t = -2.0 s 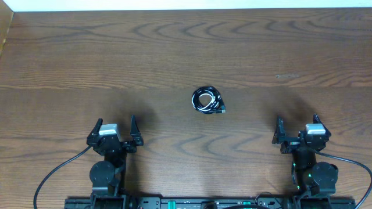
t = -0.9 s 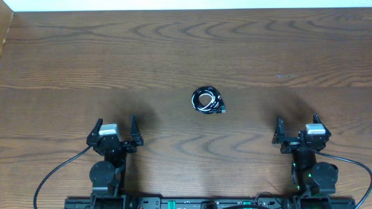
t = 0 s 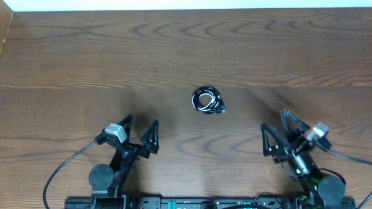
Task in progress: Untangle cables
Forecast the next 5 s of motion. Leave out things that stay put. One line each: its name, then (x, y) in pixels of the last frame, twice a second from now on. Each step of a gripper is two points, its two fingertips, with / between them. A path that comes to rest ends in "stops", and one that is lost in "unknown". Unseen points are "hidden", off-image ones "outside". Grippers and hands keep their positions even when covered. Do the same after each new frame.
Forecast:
black cable 1: (208, 100) (208, 100) (208, 100) (208, 100) (208, 100) (208, 100) (208, 101) (193, 100) (198, 98) (190, 91) (183, 92)
black cable 2: (208, 101) (208, 101) (208, 101) (208, 101) (208, 101) (208, 101) (208, 102) (194, 103) (189, 106) (179, 105) (168, 108)
white cable: (205, 100) (205, 100) (205, 100) (205, 100) (205, 100) (205, 101) (206, 103) (191, 102) (194, 105) (185, 107) (176, 108)
robot's left gripper: (133, 115)/(157, 122) (131, 111)/(158, 122) (144, 109)/(168, 101) (147, 120)/(170, 107) (141, 121)/(165, 110) (127, 123)/(151, 109) (126, 124)/(150, 111) (135, 123)/(158, 109) (167, 113)/(182, 97) (163, 109)/(179, 93) (139, 118)/(160, 102)
robot's right gripper: (263, 126)/(281, 112) (267, 131)/(295, 112) (241, 99)/(256, 94) (212, 108)/(230, 107) (197, 98)/(215, 94) (187, 99)/(198, 95) (194, 103)/(197, 102) (190, 95)/(190, 95) (189, 82)/(189, 82) (178, 75)/(178, 75) (214, 42)/(214, 42)

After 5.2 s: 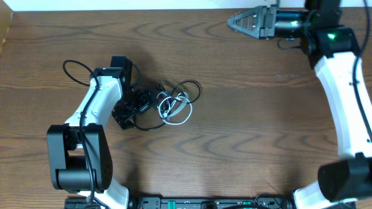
black cable 1: (181, 95) (185, 99) (185, 99) (185, 99) (185, 99) (184, 99) (185, 94) (206, 64) (211, 65) stops
black cable 2: (163, 110) (166, 111) (166, 111) (166, 111) (166, 111) (165, 112) (172, 113) (210, 111) (217, 110) (216, 107) (208, 109)
white cable: (174, 107) (179, 109) (179, 109) hidden hidden hidden (181, 111) (205, 108) (211, 107) (211, 106) (205, 112)
robot's left gripper: (134, 124)/(155, 108) (150, 119)/(170, 105) (121, 116)/(137, 94) (97, 133)/(111, 108) (92, 138)/(105, 113) (93, 140)/(106, 114) (93, 141)/(107, 115) (118, 127)/(135, 106) (164, 119)/(182, 106) (169, 109)/(181, 95) (174, 113)/(188, 104)
robot's right gripper: (229, 21)/(229, 21) (233, 43)/(245, 48) (185, 90)/(207, 81) (160, 119)/(172, 99) (162, 116)/(169, 103) (169, 109)/(169, 108) (167, 69)/(167, 69) (202, 26)/(202, 26) (207, 28)/(207, 28) (214, 27)/(214, 27) (203, 30)/(203, 30)

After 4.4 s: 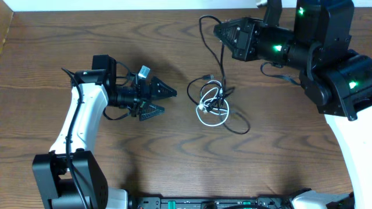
black cable 1: (216, 65) (213, 65) (211, 64) (216, 65) (215, 65) (214, 63) (222, 54) (297, 28) (327, 42) (302, 51) (282, 49)
black cable 2: (219, 106) (210, 109) (202, 111) (214, 109) (217, 111) (211, 113) (192, 118) (189, 119) (202, 127) stops
white cable: (212, 104) (207, 110) (201, 117) (215, 115) (216, 117) (211, 120) (202, 126) (192, 121) (261, 109) (241, 110) (236, 109)
robot's left gripper: (164, 108)/(176, 94) (175, 112)/(192, 99) (171, 115)/(182, 108) (181, 113)/(194, 98) (194, 115)/(209, 100) (202, 112)/(212, 106) (178, 118)/(184, 114) (152, 117)/(161, 111) (141, 119)/(153, 109) (143, 120)/(157, 108) (171, 89)/(189, 85)
robot's right gripper: (216, 30)/(216, 30) (205, 28)/(205, 28) (212, 25)/(212, 25) (226, 33)/(226, 33) (218, 29)/(218, 29) (215, 27)/(215, 27) outside outside outside outside outside

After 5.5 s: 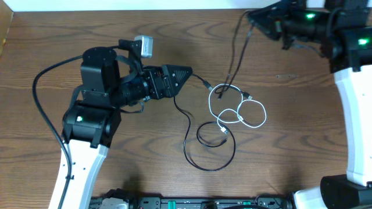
black cable 1: (237, 63) (213, 97) (206, 106) (206, 106) (206, 106) (206, 106) (210, 96) (213, 85) (195, 69) (170, 51) (149, 35)
robot's left gripper: (170, 68)/(191, 70) (201, 71)/(217, 76) (160, 110)/(188, 103) (170, 131)/(191, 114) (186, 133)/(203, 118) (182, 132)/(196, 119) (190, 125)/(190, 125) (213, 81)/(214, 80) (199, 46)/(199, 45) (165, 11)/(166, 10) outside
robot's right gripper: (243, 18)/(243, 18) (228, 30)/(228, 30) (274, 28)/(293, 56) (296, 39)/(318, 67) stops

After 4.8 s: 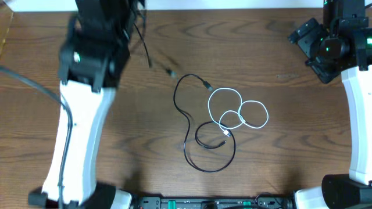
black cable 1: (146, 38) (155, 29) (148, 22) (140, 30) (132, 39) (129, 42) (118, 37) (88, 39) stops
robot's left gripper: outside outside outside (46, 35)/(65, 24) (88, 57)/(104, 46) (101, 63)/(107, 59) (62, 12)/(67, 10) (27, 50)/(52, 36) (98, 33)/(120, 25) (112, 37)/(113, 36) (95, 25)/(113, 18)

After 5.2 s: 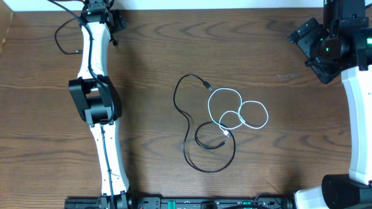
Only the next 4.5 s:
black cable 2: (203, 129) (203, 129) (203, 129) (203, 130) (202, 130) (200, 125) (185, 104) (153, 92) (150, 90) (147, 88)
white cable: (236, 113) (236, 113) (236, 113) (236, 113) (236, 113) (235, 113) (228, 116) (224, 118) (239, 104) (254, 89)
robot's left gripper: (92, 31)/(115, 22) (109, 34)/(135, 18) (124, 56)/(153, 45) (138, 133)/(169, 126) (172, 144)/(196, 142) (190, 142)/(191, 142) (190, 77)/(191, 78) (124, 24)/(124, 25) (114, 19)/(114, 18) (131, 37)/(131, 36)
robot's right gripper: (297, 39)/(319, 67) (297, 39)/(319, 67) (297, 39)/(319, 67) (297, 39)/(319, 67) (288, 43)/(311, 70) (277, 54)/(306, 74) (237, 91)/(263, 100) (212, 106)/(237, 110) (206, 106)/(227, 113) (238, 98)/(238, 98)

